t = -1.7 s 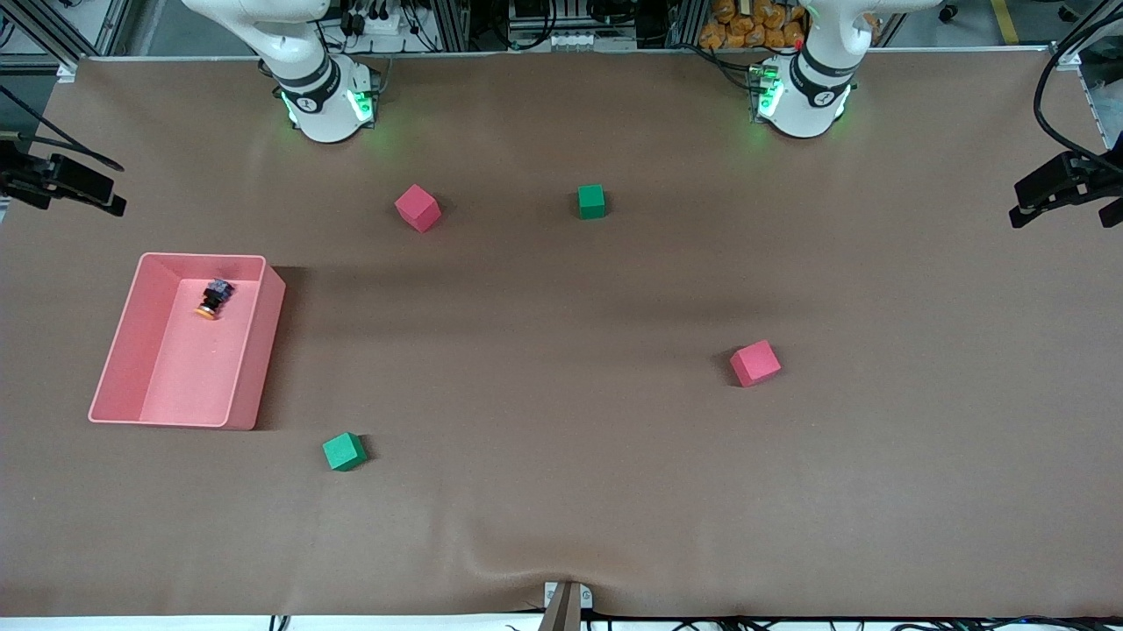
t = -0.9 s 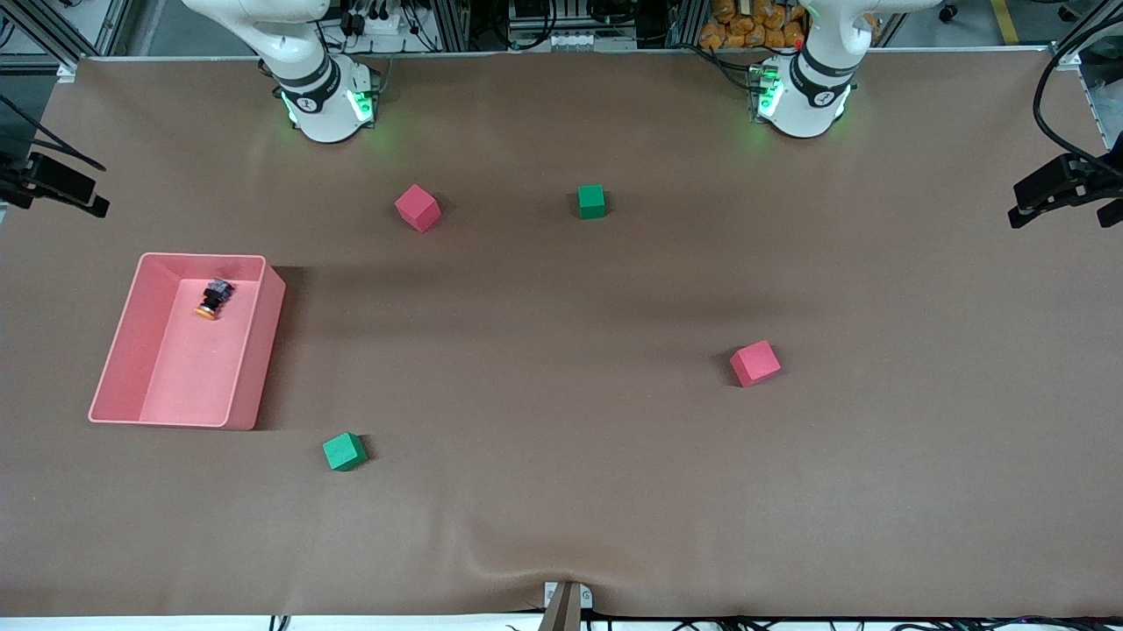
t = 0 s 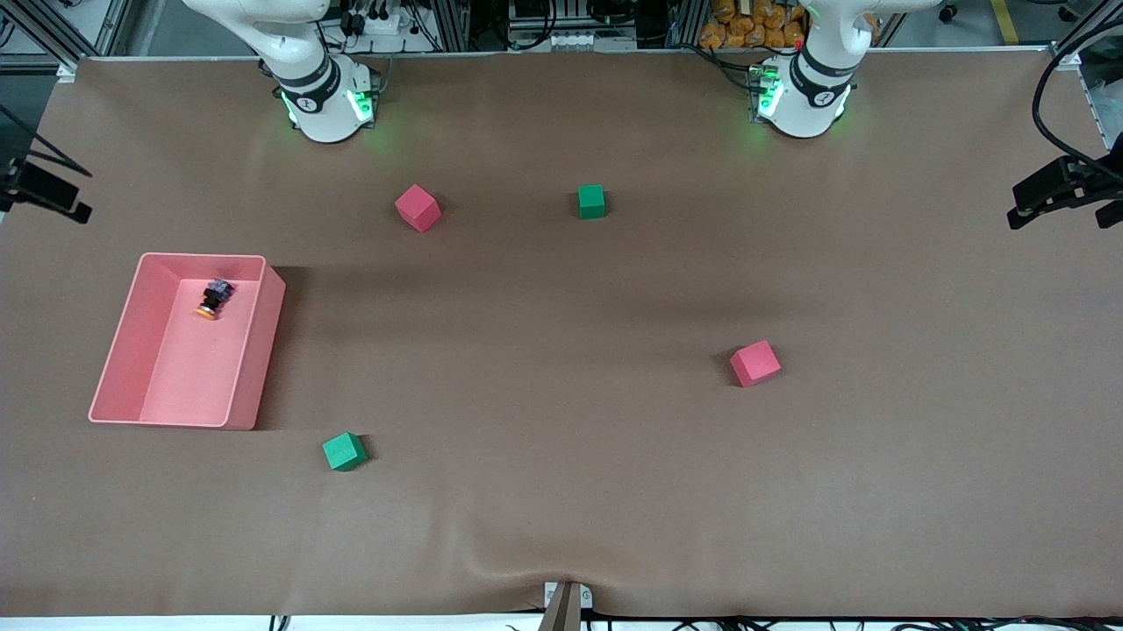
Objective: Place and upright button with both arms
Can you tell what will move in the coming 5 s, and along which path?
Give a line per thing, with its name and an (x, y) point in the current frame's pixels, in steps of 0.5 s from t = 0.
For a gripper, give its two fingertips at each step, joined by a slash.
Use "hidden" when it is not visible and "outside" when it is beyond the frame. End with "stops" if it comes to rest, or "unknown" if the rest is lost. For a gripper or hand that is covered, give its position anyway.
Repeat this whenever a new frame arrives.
robot's right gripper: (12, 206)/(84, 217) (14, 261)/(78, 276) (38, 278)/(99, 292) (38, 266)/(98, 280) (16, 260)/(68, 268) (65, 277)/(113, 285) (132, 302)/(176, 311) (180, 297)/(220, 307) (181, 289)/(220, 302) (188, 290)/(225, 303) (195, 293)/(225, 304)

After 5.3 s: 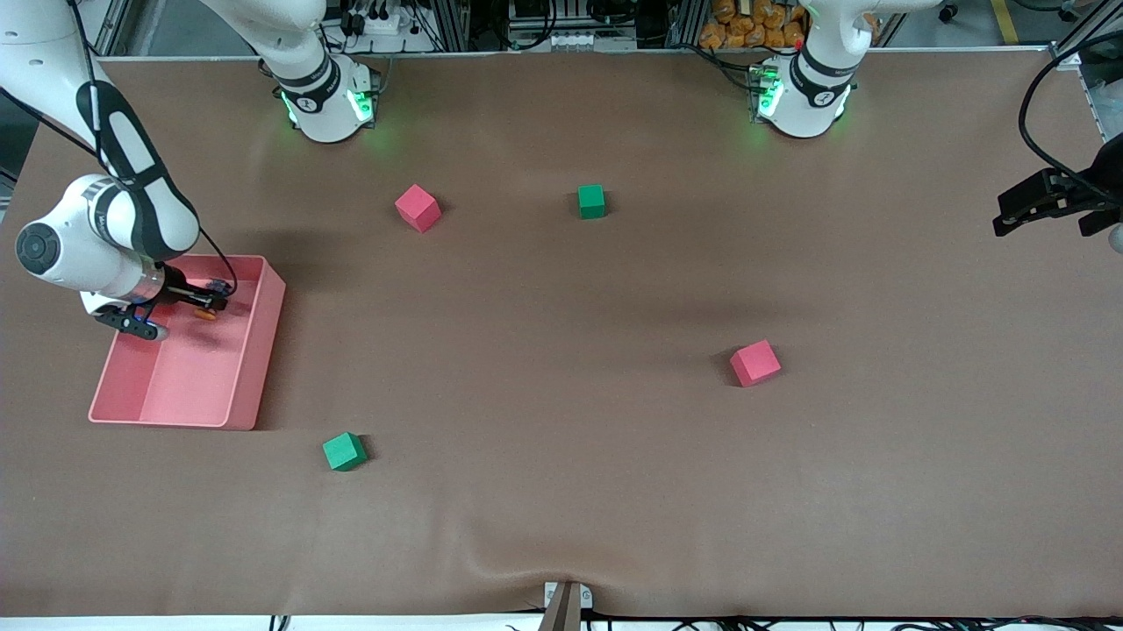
black push button with orange cap: (212, 300) (185, 315) (235, 330) (286, 344) hidden hidden (577, 333) (583, 333) (593, 333) (596, 322) (597, 317)
robot's left gripper: (1000, 230)/(1080, 228) (999, 230)/(1080, 229) (999, 230)/(1079, 229) (996, 230)/(1075, 229) (987, 235)/(1064, 235) (981, 239)/(1057, 239) (982, 239)/(1058, 239) (981, 239)/(1057, 239) (967, 240)/(1041, 243) (944, 245)/(1017, 249) (933, 246)/(1005, 252)
robot's right gripper: (204, 297)/(220, 303) (179, 314)/(198, 317) (151, 342)/(173, 337) (233, 367)/(255, 353) (366, 356)/(385, 343) (480, 350)/(501, 341) (560, 329)/(580, 325) (566, 348)/(586, 348) (576, 337)/(596, 338) (585, 324)/(604, 326) (580, 320)/(607, 322)

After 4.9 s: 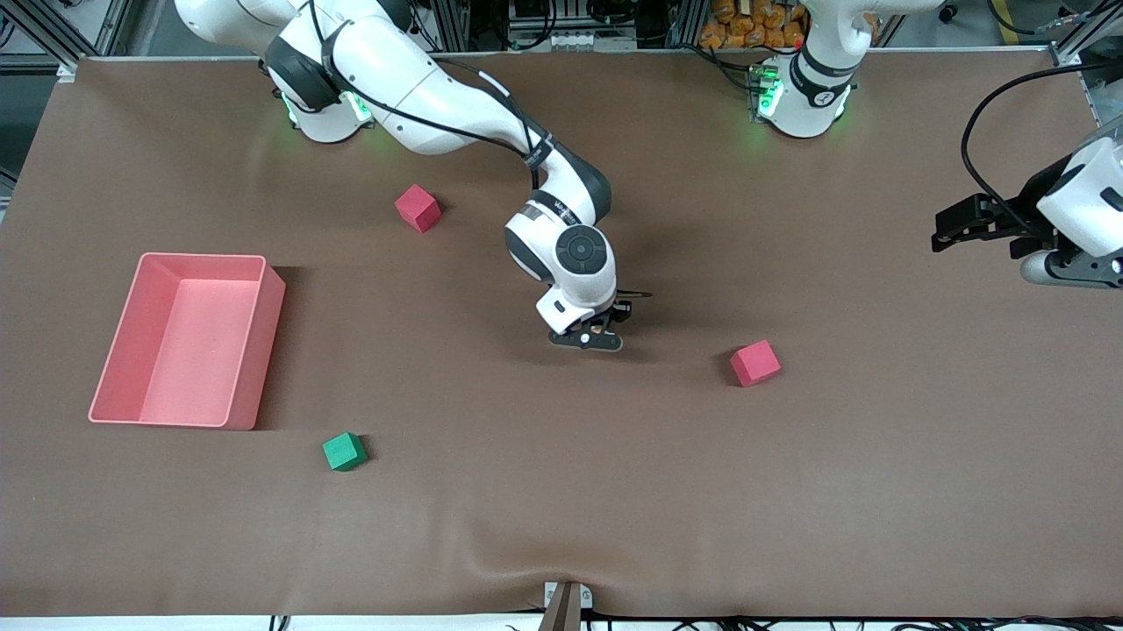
robot's left gripper: (936, 246)/(1009, 251) (920, 248)/(991, 253) (871, 255)/(935, 260) (783, 268)/(844, 272) (685, 283)/(744, 285) (627, 316)/(681, 316) (580, 327)/(630, 322) (571, 328)/(619, 323) (565, 319)/(612, 315) stops
robot's right gripper: (584, 320)/(606, 322) (574, 322)/(618, 324) (548, 322)/(598, 328) (425, 362)/(480, 371) (283, 372)/(340, 378) (203, 318)/(264, 316) (110, 237)/(184, 233) (29, 182)/(111, 174) (38, 177)/(118, 171) (49, 201)/(123, 197) (54, 202)/(128, 198)

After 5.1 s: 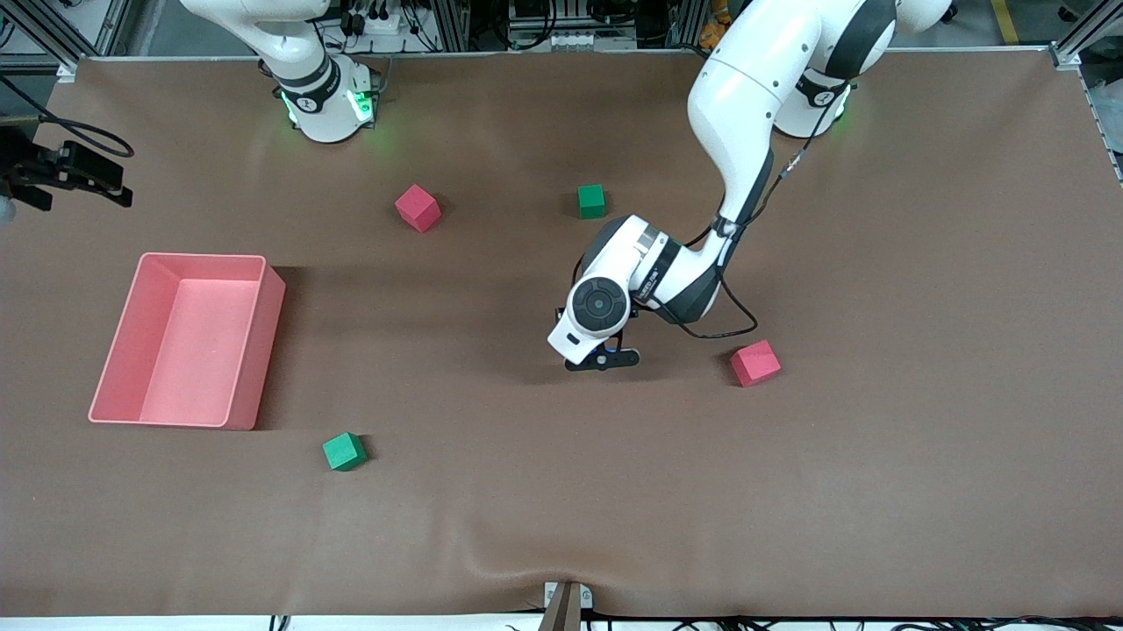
black push button with orange cap: hidden hidden (604, 323) (604, 323) (604, 323) (605, 329) (597, 339) (575, 335) (553, 325) (542, 328) (537, 334)
robot's left gripper: (574, 317)/(614, 313) (575, 317)/(613, 313) (576, 312)/(611, 309) (582, 312)/(608, 309) (586, 313)/(605, 311) (588, 321)/(608, 319) (586, 332)/(606, 328) (561, 332)/(580, 325) (537, 322)/(557, 314) (534, 338)/(554, 330) (525, 344)/(546, 338)
robot's right gripper: (53, 203)/(127, 200) (36, 211)/(112, 209) (33, 210)/(110, 207) (48, 215)/(124, 212) (45, 216)/(121, 213) (44, 217)/(120, 213) (46, 217)/(122, 213) (46, 216)/(122, 213) (47, 206)/(123, 203) (48, 204)/(123, 200) (26, 199)/(103, 197)

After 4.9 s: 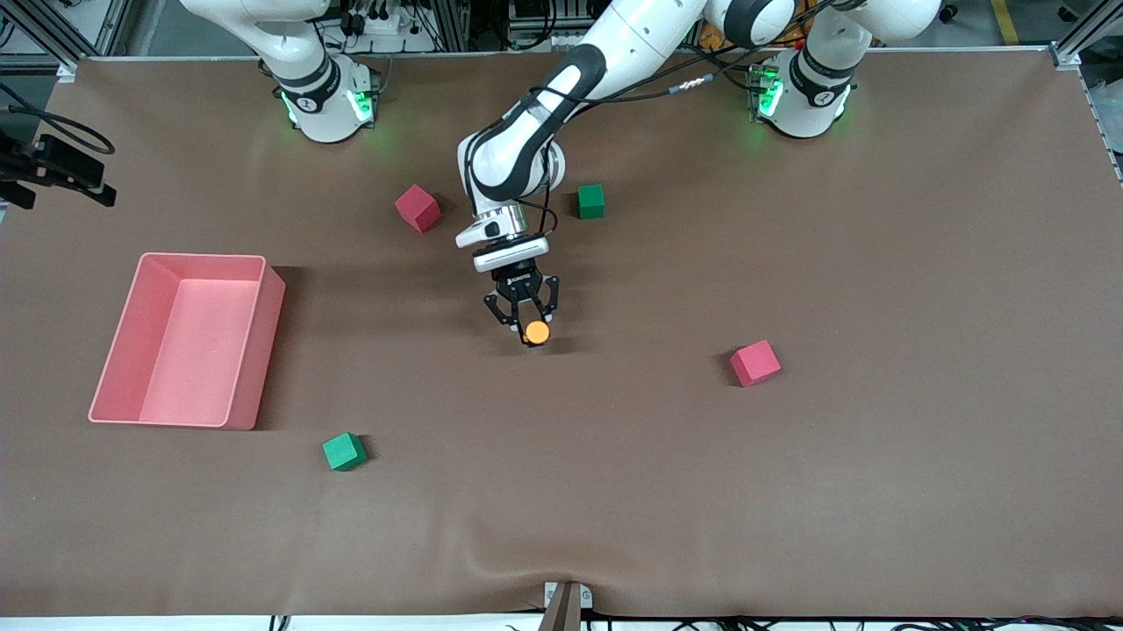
robot's left gripper: (526, 343)/(547, 337) (531, 346)/(551, 341) (535, 349)/(554, 344) (533, 349)/(554, 343) (529, 349)/(556, 342) (514, 341)/(558, 331) (513, 317)/(555, 304) (514, 278)/(555, 262) (509, 237)/(553, 215) (521, 232)/(571, 210) (570, 249)/(630, 230)
robot's right gripper: (35, 201)/(110, 199) (5, 194)/(81, 194) (23, 187)/(98, 185) (55, 206)/(127, 202) (73, 212)/(144, 207) (81, 214)/(152, 207) (78, 214)/(149, 208) (54, 211)/(125, 209) (45, 208)/(116, 207) stops

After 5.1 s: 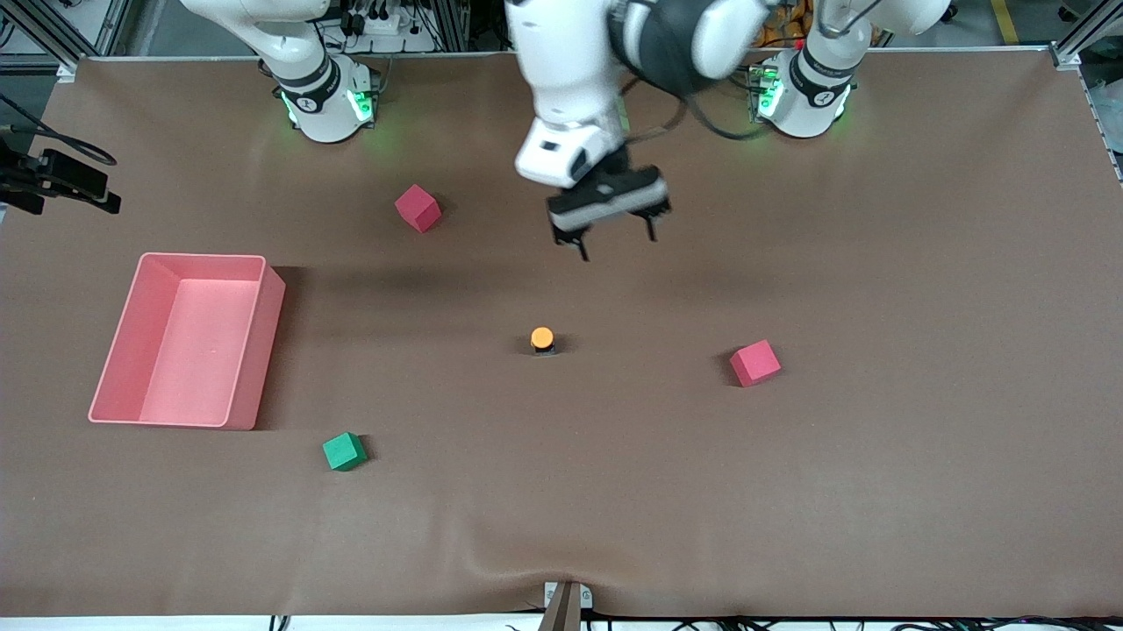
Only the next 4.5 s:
robot's left gripper: (588, 259)/(650, 240) (679, 306)/(749, 298) (776, 340)/(848, 342) (868, 350)/(941, 355) (934, 278)/(1014, 285) (992, 187)/(1071, 196) (1013, 166)/(1097, 169) (996, 190)/(1077, 194) (995, 205)/(1074, 207) (999, 206)/(1077, 204)

